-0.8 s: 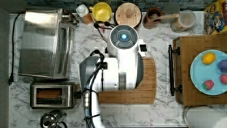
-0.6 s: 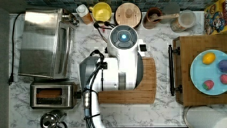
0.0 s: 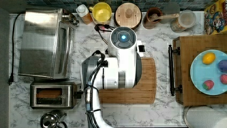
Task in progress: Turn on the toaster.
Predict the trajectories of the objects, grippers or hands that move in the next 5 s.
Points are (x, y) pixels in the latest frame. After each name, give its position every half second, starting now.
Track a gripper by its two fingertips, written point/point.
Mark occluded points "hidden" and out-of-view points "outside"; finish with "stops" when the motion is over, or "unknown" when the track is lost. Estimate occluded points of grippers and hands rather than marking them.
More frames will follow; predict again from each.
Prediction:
gripper: (119, 62)/(116, 60) (110, 70)/(107, 68) (100, 81)/(97, 80) (87, 88)/(84, 87) (80, 89)/(77, 89) (76, 94)/(73, 94) (75, 99)/(71, 99) (77, 98)/(73, 98) (82, 96)/(79, 95) stops

